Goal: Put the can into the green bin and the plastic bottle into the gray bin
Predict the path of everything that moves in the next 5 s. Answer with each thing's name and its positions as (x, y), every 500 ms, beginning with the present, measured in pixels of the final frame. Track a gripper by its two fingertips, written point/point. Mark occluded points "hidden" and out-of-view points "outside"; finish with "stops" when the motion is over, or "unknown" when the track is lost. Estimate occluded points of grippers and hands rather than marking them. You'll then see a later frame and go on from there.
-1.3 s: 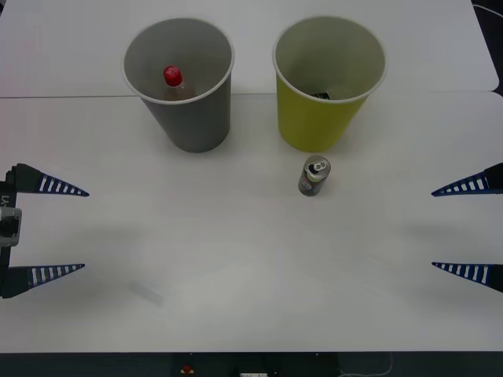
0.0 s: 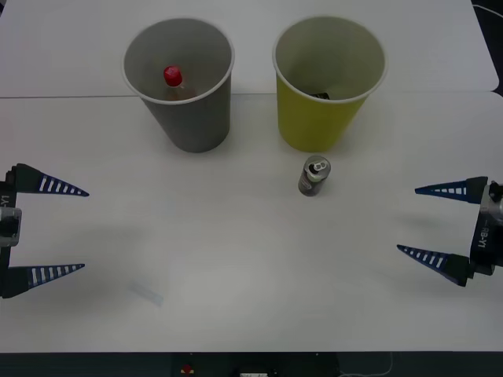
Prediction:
black soda can: (314, 176) (314, 176) (314, 176) (314, 176) (314, 176) (314, 176) (315, 177) (315, 178) (320, 176) (336, 179) (358, 167)
robot's right gripper: (402, 245)/(418, 193) (379, 238)/(403, 193) (352, 220)/(380, 184) (329, 208)/(359, 175) (309, 198)/(339, 169) (293, 189)/(325, 162) (292, 184)/(316, 161) (304, 173)/(306, 171) (306, 171)/(308, 169) (322, 173)/(324, 171) (340, 166)/(341, 164)

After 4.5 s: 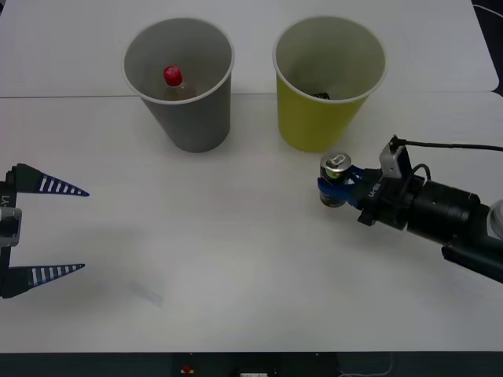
black soda can: (335, 180) (357, 168) (379, 144) (393, 90) (386, 47) (374, 22) (339, 52) (314, 96) (329, 103) stops
robot's right gripper: (321, 173)/(322, 171) (338, 168)/(340, 166) (362, 140)/(364, 138) (374, 72)/(376, 70) (373, 15)/(375, 14) (358, 12)/(361, 10) (333, 20)/(363, 3) (332, 28)/(366, 4) (347, 73)/(378, 34) (375, 141)/(397, 86) (400, 199)/(415, 137)

